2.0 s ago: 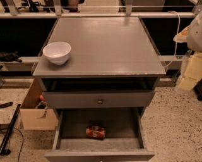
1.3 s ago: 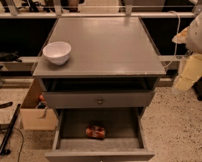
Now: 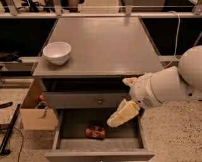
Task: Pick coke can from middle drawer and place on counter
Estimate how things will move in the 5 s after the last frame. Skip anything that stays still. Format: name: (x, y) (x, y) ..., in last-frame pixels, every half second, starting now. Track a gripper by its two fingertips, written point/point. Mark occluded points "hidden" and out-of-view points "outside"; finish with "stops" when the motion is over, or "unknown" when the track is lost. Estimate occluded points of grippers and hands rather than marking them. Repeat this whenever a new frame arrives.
robot gripper: (109, 124)/(123, 80) (106, 125)/(122, 84) (97, 131)/(118, 94) (105, 135)/(123, 100) (112, 139)/(128, 106) (111, 137)/(127, 105) (110, 134)/(126, 103) (107, 134)/(123, 104) (102, 140)/(119, 110) (101, 140)/(117, 111) (100, 141)/(115, 114)

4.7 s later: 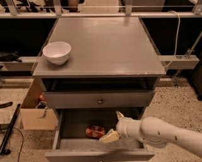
robot gripper: (100, 140)/(117, 112) (99, 141)/(114, 115) (98, 142)/(112, 117) (94, 142)/(107, 117) (91, 143)/(105, 118) (90, 144)/(104, 120) (91, 140)/(101, 123) (91, 136)/(98, 126) (91, 135)/(97, 126) (91, 136)/(97, 127) (95, 134)/(101, 125)

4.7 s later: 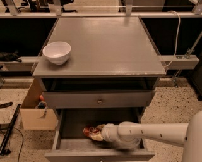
red coke can: (93, 133) (99, 129) (106, 126) (111, 122) (118, 121) (117, 120) (118, 108) (119, 87) (121, 70) (123, 60) (124, 49)
robot gripper: (91, 136)/(96, 127) (97, 133)/(103, 124) (104, 130)/(110, 120) (109, 127)/(116, 116) (115, 126)/(122, 115) (114, 126)/(122, 114) (115, 115)/(122, 102) (116, 94)/(124, 80) (117, 78)/(126, 63) (120, 68)/(128, 54) (122, 56)/(129, 42)

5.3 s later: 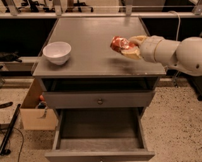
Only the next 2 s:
robot gripper: (122, 52)/(129, 40) (120, 52)/(127, 41) (120, 51)/(127, 40) (119, 53)/(130, 36) (117, 63)/(139, 28)

